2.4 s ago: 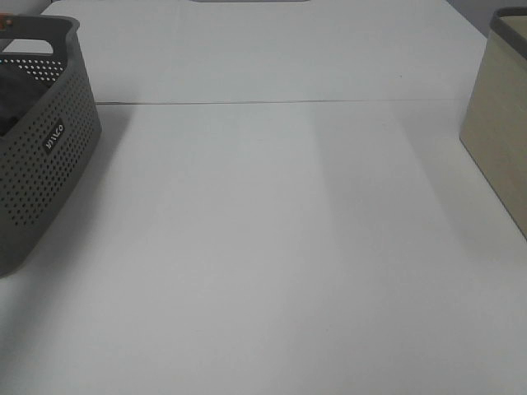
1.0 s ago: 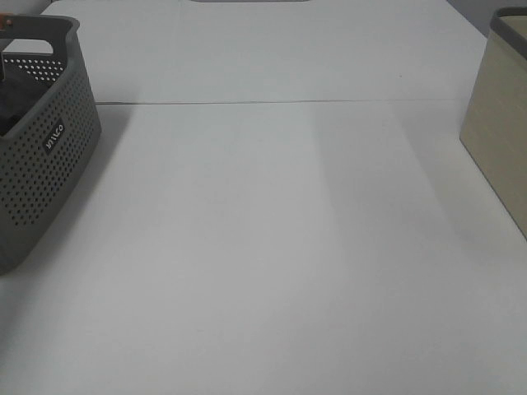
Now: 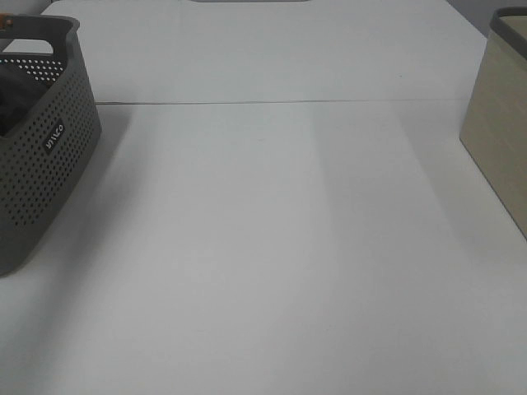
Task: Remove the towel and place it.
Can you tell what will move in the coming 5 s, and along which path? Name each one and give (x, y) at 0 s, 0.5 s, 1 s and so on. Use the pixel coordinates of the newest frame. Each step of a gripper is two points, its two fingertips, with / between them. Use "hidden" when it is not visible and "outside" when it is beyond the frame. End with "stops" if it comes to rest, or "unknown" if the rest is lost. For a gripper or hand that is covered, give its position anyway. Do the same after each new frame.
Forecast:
dark grey towel: (16, 95) (23, 86) (100, 84) (154, 83) (187, 80) (187, 89) (186, 96) (186, 97) (190, 97) (212, 111) (236, 91)
right gripper: outside outside outside outside (276, 157)/(322, 112) (246, 143)/(288, 105) (248, 148)/(285, 117) (258, 160)/(283, 140) (276, 159)/(286, 152) (309, 191)/(313, 187) (381, 119)/(385, 115)

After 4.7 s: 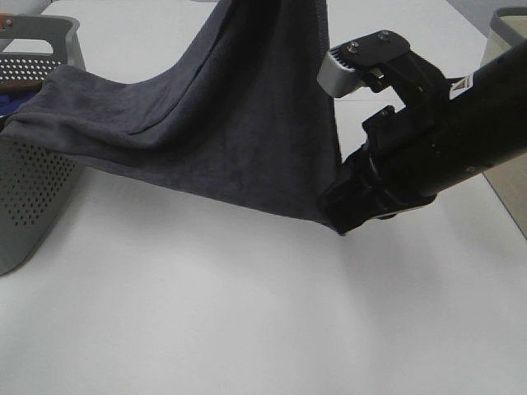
dark grey towel: (221, 117) (230, 83) (201, 75) (280, 82) (257, 72) (246, 71) (241, 75) (260, 66) (276, 63) (283, 68) (278, 69)
right gripper: (321, 206)/(324, 202) (394, 102)/(397, 98) outside outside outside outside outside outside outside outside outside

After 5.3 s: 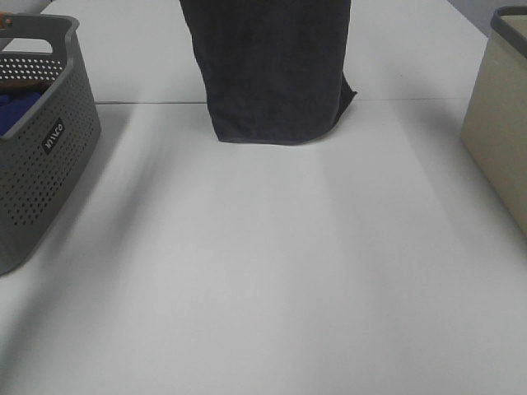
dark grey towel: (272, 67) (262, 66) (292, 67) (272, 64) (252, 70) (249, 119) (256, 225) (258, 145) (236, 103) (242, 86) (241, 57)
left gripper: outside outside outside outside outside (40, 54)/(43, 48) (30, 208)/(32, 199) (8, 92)/(11, 84) outside outside outside

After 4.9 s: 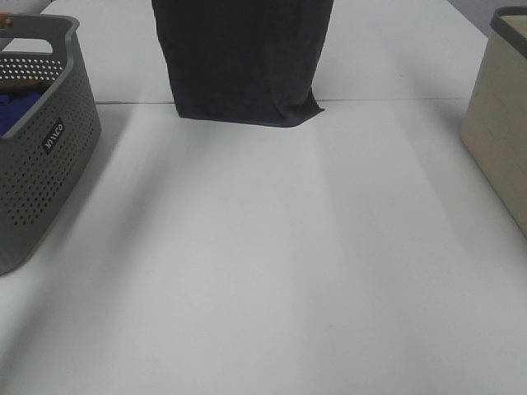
dark grey towel: (241, 58) (241, 52) (268, 61) (259, 65) (241, 66) (244, 72) (246, 78) (248, 113) (250, 184) (253, 254) (251, 287)

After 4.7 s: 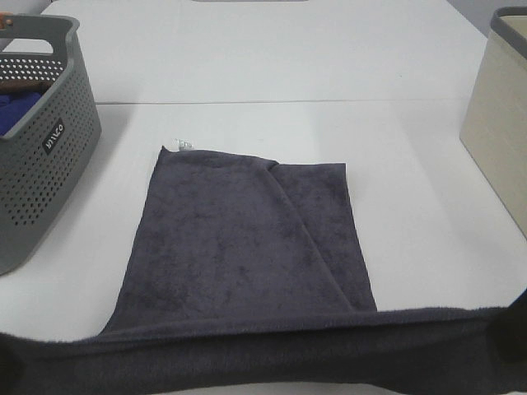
left gripper: (16, 372)/(20, 365) outside outside outside outside outside (87, 258)/(161, 273) (107, 195)/(169, 205) (127, 148)/(180, 154) (140, 146)/(190, 152) (133, 158)/(180, 159)
right gripper: (489, 339)/(492, 331) outside outside outside outside outside (434, 297)/(492, 310) (399, 200)/(448, 212) (372, 130)/(413, 140) (363, 137)/(398, 146) (347, 154)/(378, 164)

